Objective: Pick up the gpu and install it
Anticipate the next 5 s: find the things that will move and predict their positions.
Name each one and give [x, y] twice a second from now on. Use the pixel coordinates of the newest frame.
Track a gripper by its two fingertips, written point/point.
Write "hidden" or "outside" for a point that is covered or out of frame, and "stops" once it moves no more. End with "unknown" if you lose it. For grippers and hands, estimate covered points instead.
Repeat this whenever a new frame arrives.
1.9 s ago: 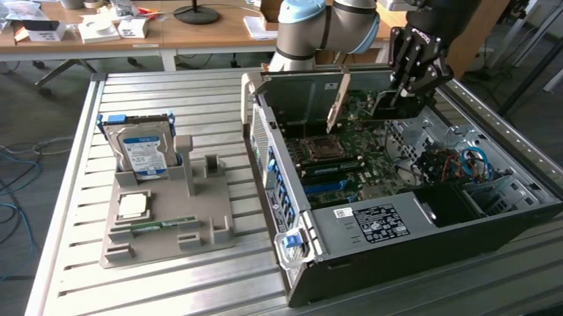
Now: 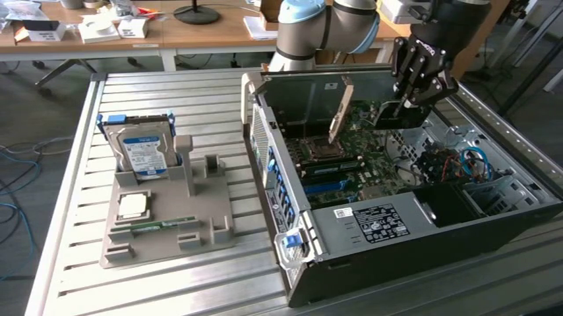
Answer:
graphics card with metal bracket: [384, 109] [382, 112] [381, 115] [379, 118] [376, 121] [374, 125] [371, 129] [371, 130] [369, 132] [368, 136] [366, 139]
gripper: [396, 106]/[401, 113] [396, 107]/[400, 113] [394, 111]/[398, 118] [391, 115]/[395, 122] [388, 119]/[392, 126] [385, 123]/[389, 129] [382, 126]/[386, 133] [381, 127]/[385, 133] [380, 129]/[384, 136] [379, 133]/[382, 139] [377, 136]/[381, 143]

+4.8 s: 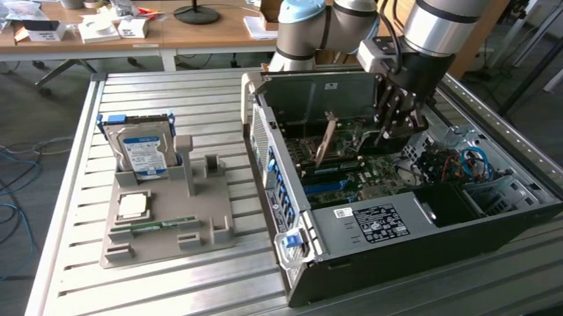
graphics card with metal bracket: [367, 138] [366, 140] [365, 141] [365, 142] [364, 143] [362, 144] [361, 145] [360, 147] [359, 149] stops
gripper: [378, 135]/[381, 142] [377, 137]/[380, 144] [376, 138]/[380, 144] [376, 138]/[380, 145] [374, 137]/[378, 144] [373, 138]/[377, 145] [372, 140]/[375, 147] [371, 142]/[375, 148] [370, 143]/[374, 149] stops

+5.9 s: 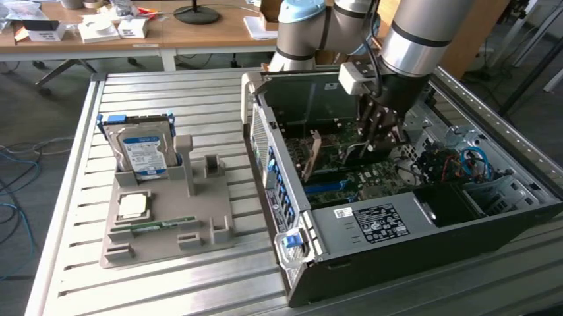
graphics card with metal bracket: [352, 152] [351, 153] [350, 155] [349, 156] [348, 157] [346, 158] [344, 159] [342, 159] [340, 160] [338, 161] [336, 162]
gripper: [362, 147]/[366, 153] [360, 147]/[364, 154] [360, 148]/[364, 155] [359, 150]/[363, 157] [358, 152]/[362, 159] [358, 152]/[361, 159] [355, 153]/[358, 159] [352, 153]/[356, 160] [352, 155]/[355, 162] stops

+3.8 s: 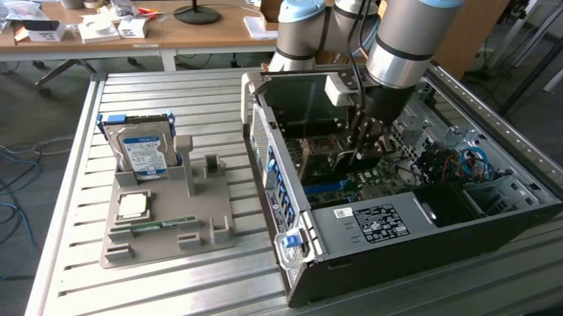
graphics card with metal bracket: [341, 160] [339, 161] [337, 162] [335, 163] [334, 163] stops
gripper: [352, 154]/[356, 161] [351, 155]/[354, 162] [348, 156]/[352, 163] [347, 157]/[351, 164] [346, 158]/[349, 165] [344, 159]/[347, 165] stops

